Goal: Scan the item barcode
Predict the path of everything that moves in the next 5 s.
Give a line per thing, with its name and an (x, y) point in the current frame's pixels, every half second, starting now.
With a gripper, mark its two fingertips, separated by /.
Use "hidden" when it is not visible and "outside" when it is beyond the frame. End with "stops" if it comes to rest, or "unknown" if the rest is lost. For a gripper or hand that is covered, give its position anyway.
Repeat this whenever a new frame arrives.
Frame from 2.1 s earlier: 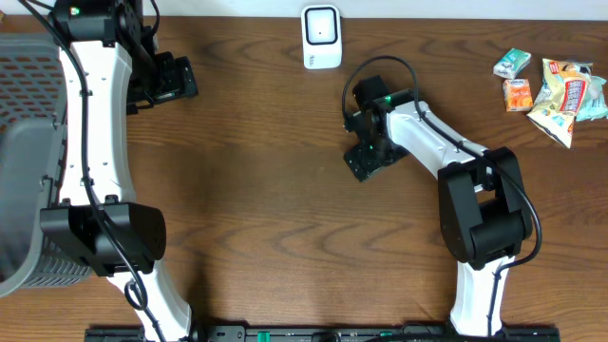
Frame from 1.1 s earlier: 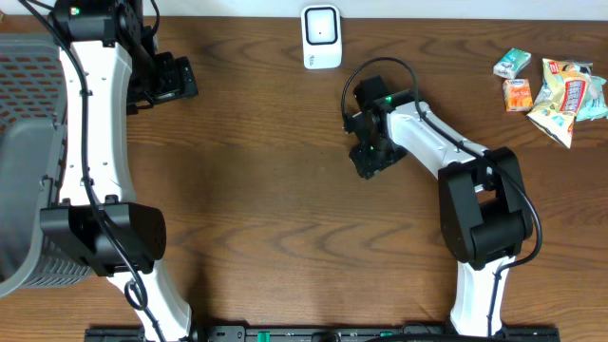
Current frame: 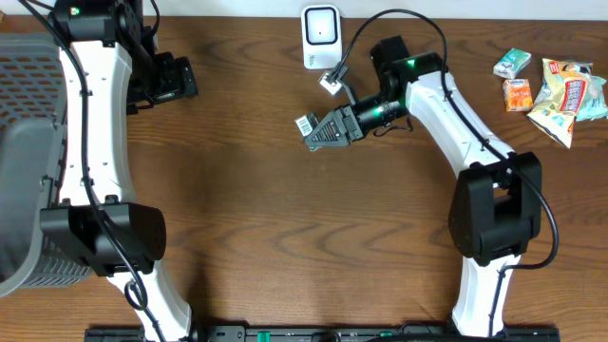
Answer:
small dark green box with round white label: (311, 132) hidden hidden hidden (357, 147) (367, 156) (373, 161) (376, 163) (377, 163) (374, 158) hidden
robot's right gripper: (308, 140)/(314, 136) (314, 138)/(321, 133) (341, 140)/(361, 127) (341, 146)/(372, 136) (331, 104)/(331, 104) (342, 138)/(342, 138) (350, 154)/(382, 153) (356, 156)/(398, 153) (362, 164)/(391, 163) (354, 126)/(376, 127) (328, 14)/(352, 13)

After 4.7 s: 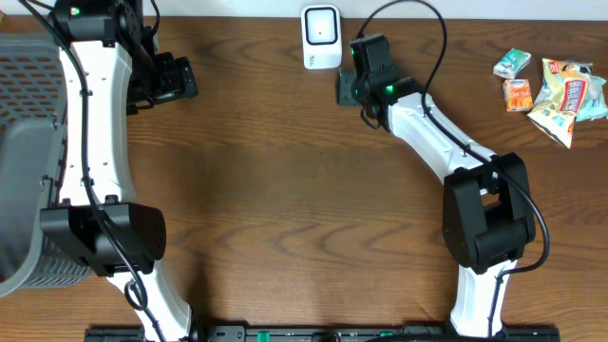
robot's right gripper: (340, 80)/(362, 80) (325, 2)/(348, 1) (310, 4)/(332, 2) outside (457, 29)/(482, 27) (489, 64)/(536, 64) (490, 47)/(542, 57) (419, 68)/(481, 73) (350, 99)/(414, 88) (382, 151)/(451, 136) (418, 192)/(485, 185)

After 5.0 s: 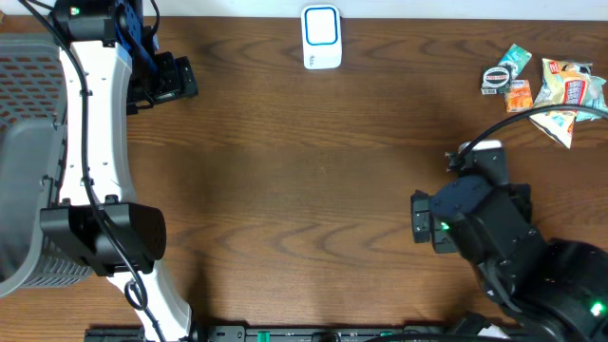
robot's right gripper: (418, 192)/(485, 185) (406, 196)/(470, 190) (391, 223)/(449, 212) (388, 232)/(445, 220) (382, 211)/(435, 199) (416, 198)/(464, 193) (427, 198)/(476, 193) stops

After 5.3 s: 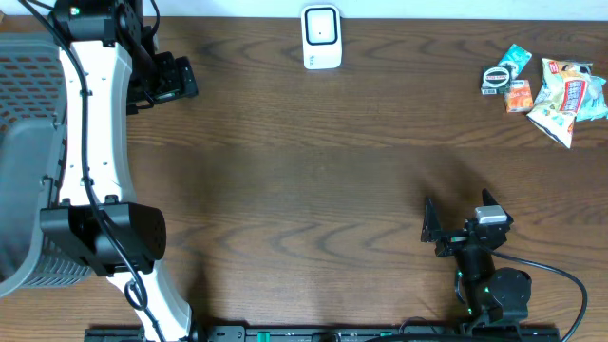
robot's left gripper: (140, 109)/(190, 97) (140, 109)/(190, 97) (140, 109)/(190, 97) (117, 102)/(175, 87) (122, 127)/(181, 116) (143, 145)/(199, 140) (151, 143)/(205, 140) (154, 142)/(209, 145) (159, 153)/(212, 156) (162, 158)/(215, 167) (165, 184)/(219, 200)

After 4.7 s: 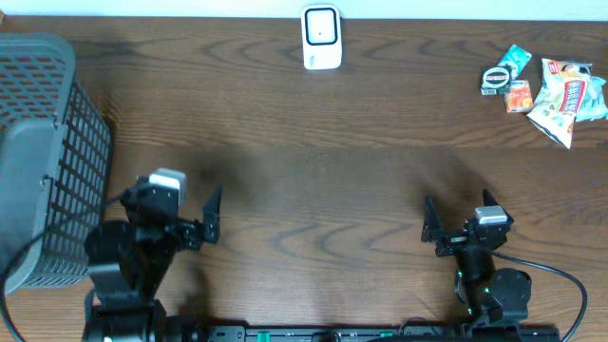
robot's left gripper: (166, 172)/(219, 186) (164, 177)/(219, 192) (162, 179)/(216, 188) (157, 184)/(210, 189) (161, 192)/(211, 195) (166, 191)/(217, 197) (164, 192)/(214, 196) (160, 193)/(211, 195) stops

